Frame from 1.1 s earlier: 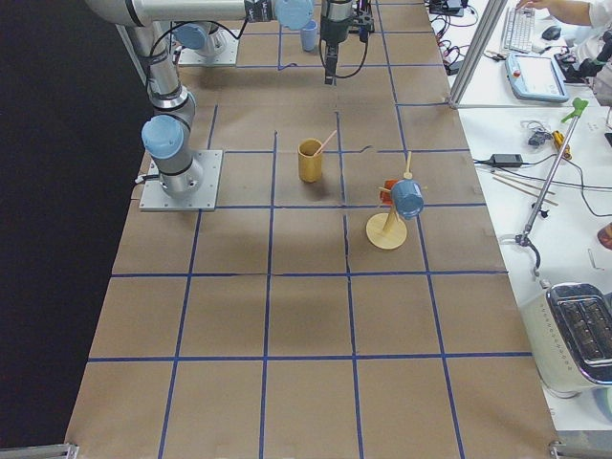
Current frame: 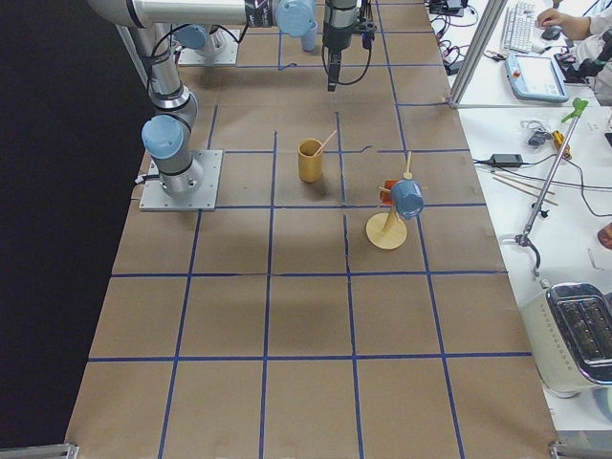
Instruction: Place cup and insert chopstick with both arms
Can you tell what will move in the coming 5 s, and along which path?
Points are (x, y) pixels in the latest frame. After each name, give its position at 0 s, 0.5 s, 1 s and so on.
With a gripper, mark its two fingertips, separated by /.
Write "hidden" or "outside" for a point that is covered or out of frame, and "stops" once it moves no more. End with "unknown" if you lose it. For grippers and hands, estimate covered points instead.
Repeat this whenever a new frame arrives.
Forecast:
light blue cup: (309, 36) hidden hidden hidden hidden hidden hidden (333, 94) stops
pink chopstick: (319, 150) (319, 150) (319, 150) (319, 150) (319, 150) (319, 150) (320, 149) (320, 143) (321, 121) (321, 94) (330, 77)
right gripper: (331, 92)/(331, 88) (335, 109)/(335, 105) (339, 127)/(339, 123) (335, 137)/(335, 132) (331, 144)/(331, 140) (330, 142)/(330, 139) (332, 137)/(332, 134) (339, 123)/(339, 120) (342, 100)/(342, 97) (344, 75)/(344, 72) (352, 58)/(352, 55)
left gripper: outside outside (305, 26)/(312, 26) (303, 27)/(309, 27) (302, 29)/(306, 29) (314, 38)/(318, 38) (325, 51)/(329, 51) (328, 78)/(332, 78) outside outside outside

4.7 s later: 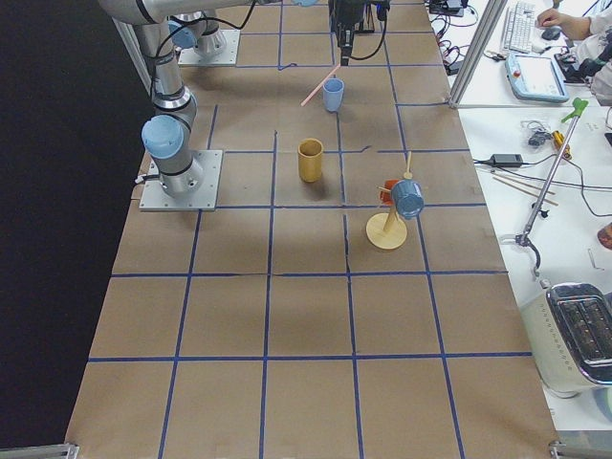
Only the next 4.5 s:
pink chopstick: (321, 85) (334, 73) (347, 60) (352, 60) (347, 74) (343, 83) stops
right gripper: (344, 66)/(344, 63) (356, 53)/(356, 51) (369, 40)/(369, 38) (373, 41)/(373, 39) (368, 57)/(368, 55) (364, 66)/(364, 62) (363, 66)/(363, 63) (361, 67)/(361, 63) (350, 77)/(350, 73) (341, 85)/(341, 81)

